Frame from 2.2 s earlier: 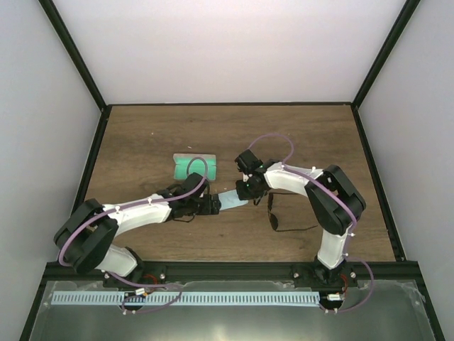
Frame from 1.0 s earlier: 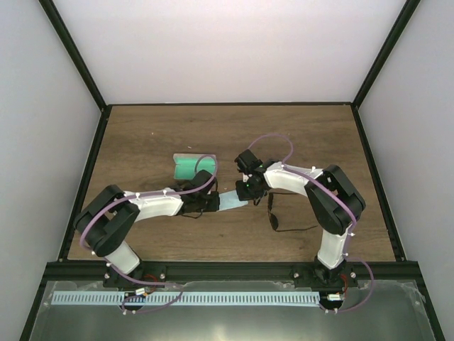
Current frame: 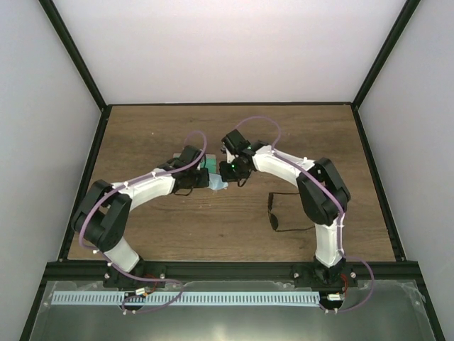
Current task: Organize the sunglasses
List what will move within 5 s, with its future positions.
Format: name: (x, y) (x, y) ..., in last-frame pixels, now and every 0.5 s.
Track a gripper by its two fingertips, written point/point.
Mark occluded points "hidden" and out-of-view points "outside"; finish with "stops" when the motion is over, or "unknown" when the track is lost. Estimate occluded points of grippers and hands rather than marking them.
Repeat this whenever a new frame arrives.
light blue cleaning cloth: (216, 183) (203, 168) (199, 169) (198, 170) stops
robot's left gripper: (205, 179)/(205, 179) (193, 166)/(193, 166) (186, 166)/(186, 166) (188, 167)/(188, 167) (187, 173)/(187, 173) (183, 173)/(187, 173) (180, 172)/(189, 172) (183, 165)/(192, 165) (194, 173)/(201, 173) (190, 173)/(197, 173) (182, 169)/(190, 169)
robot's right gripper: (224, 179)/(224, 179) (210, 166)/(210, 166) (209, 168)/(209, 168) (210, 169)/(210, 169) (210, 169)/(210, 169) (209, 170)/(211, 169) (208, 169)/(212, 169) (209, 163)/(211, 163) (203, 168)/(203, 168) (207, 173)/(207, 173) (209, 172)/(209, 172)

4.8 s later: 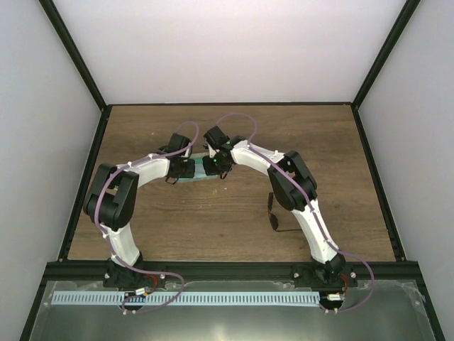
dark sunglasses: (282, 212) (282, 212) (282, 212) (282, 212) (282, 212) (282, 212) (282, 212) (276, 214) (270, 217) (261, 217) (261, 216)
robot's left gripper: (184, 171)/(192, 171) (181, 164)/(190, 164) (214, 163)/(222, 164) (255, 173)/(269, 177) (262, 192)/(273, 197) (273, 201)/(283, 207) (264, 206)/(274, 212) (262, 201)/(272, 206) (259, 195)/(270, 200) (259, 194)/(270, 198) (254, 185)/(267, 191)
robot's right gripper: (209, 172)/(209, 172) (211, 170)/(211, 170) (248, 163)/(264, 164) (295, 187)/(304, 193) (300, 169)/(302, 171) (297, 172)/(299, 173) (296, 190)/(297, 191) (293, 199)/(295, 199) (282, 204)/(284, 205) (274, 206)/(276, 208) (275, 203)/(280, 205)

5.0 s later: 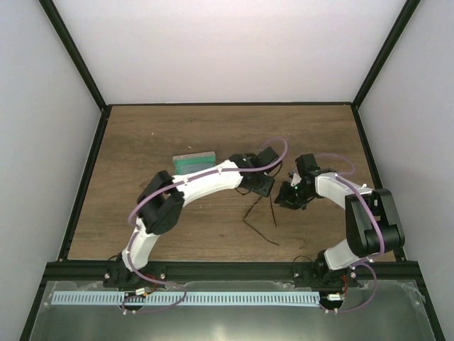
dark sunglasses: (261, 216) (260, 214) (259, 211) (259, 211) (258, 210) (258, 209) (259, 209) (259, 209) (259, 209) (263, 202) (265, 200)
robot's left gripper: (254, 184)/(267, 189) (228, 197)/(236, 200) (233, 205)/(241, 209) (235, 208)/(243, 211) (235, 209)/(243, 211) (233, 209)/(241, 212) (234, 205)/(244, 207) (239, 192)/(249, 193) (241, 188)/(251, 190) (247, 187)/(257, 189) (257, 188)/(268, 191)
robot's right gripper: (275, 202)/(280, 204) (273, 197)/(278, 199) (250, 196)/(272, 203) (251, 197)/(269, 202) (254, 193)/(262, 195) (249, 181)/(260, 184) (255, 186)/(271, 194) (263, 217)/(275, 227) (268, 222)/(278, 232) (269, 218)/(276, 225) (267, 208)/(274, 213)

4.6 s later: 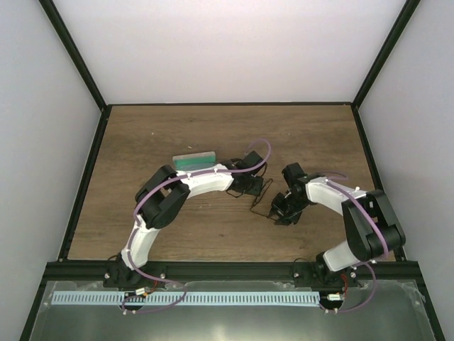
dark sunglasses: (265, 200) (265, 200) (266, 200) (267, 200) (267, 200) (268, 200) (272, 198) (272, 196) (272, 194) stops
robot's left gripper: (249, 188)/(259, 190) (257, 188)/(268, 191) (242, 187)/(253, 190) (229, 181)/(240, 183) (217, 182)/(228, 185) (216, 179)/(228, 182) (214, 183)/(225, 186) (210, 181)/(222, 184) (209, 184)/(221, 187) (207, 187)/(219, 190) (204, 185)/(215, 188)
robot's right gripper: (269, 217)/(276, 222) (269, 205)/(275, 209) (270, 188)/(282, 195) (259, 197)/(278, 207) (262, 196)/(273, 201) (266, 197)/(272, 200) (273, 190)/(280, 192) (275, 189)/(289, 190) (264, 195)/(281, 198) (262, 188)/(273, 190) (266, 187)/(270, 188)

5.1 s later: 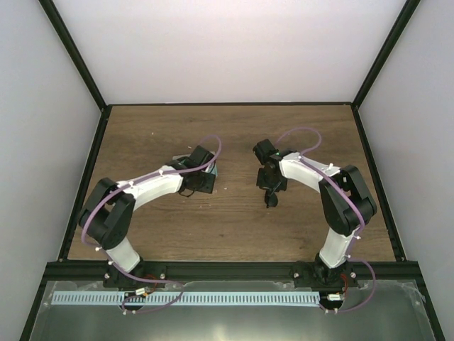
dark sunglasses: (271, 192) (271, 189) (271, 188) (269, 187) (262, 183) (248, 177) (233, 172) (223, 169) (218, 168) (213, 167) (208, 168)
robot's left gripper: (200, 182)/(212, 185) (166, 150)/(179, 148) (165, 159)/(177, 157) (173, 173)/(185, 172) (175, 181)/(187, 180) (175, 183)/(187, 182) stops
robot's right gripper: (267, 187)/(270, 187) (265, 182)/(266, 182) (264, 184)/(267, 184) (263, 184)/(264, 184) (256, 180)/(256, 180) (244, 173)/(244, 173) (227, 168)/(227, 168) (216, 167)/(217, 167) (212, 164)/(212, 164) (207, 163)/(207, 163) (201, 162)/(202, 162)

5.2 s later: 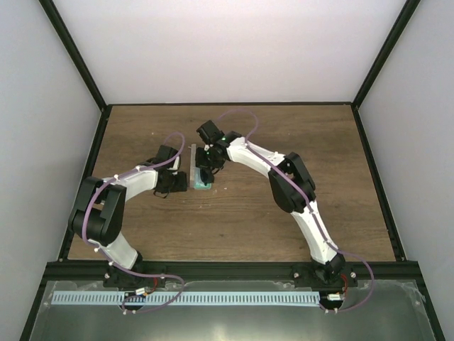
robot's right gripper: (200, 167)/(200, 167) (195, 170)/(195, 170) (193, 169)/(198, 170) (202, 169)/(204, 169) (205, 181)/(205, 181) (204, 183)/(204, 183) (198, 186)/(199, 186) (194, 185)/(195, 185) (199, 186)/(199, 186) (199, 182)/(200, 182) (220, 169)/(220, 169)

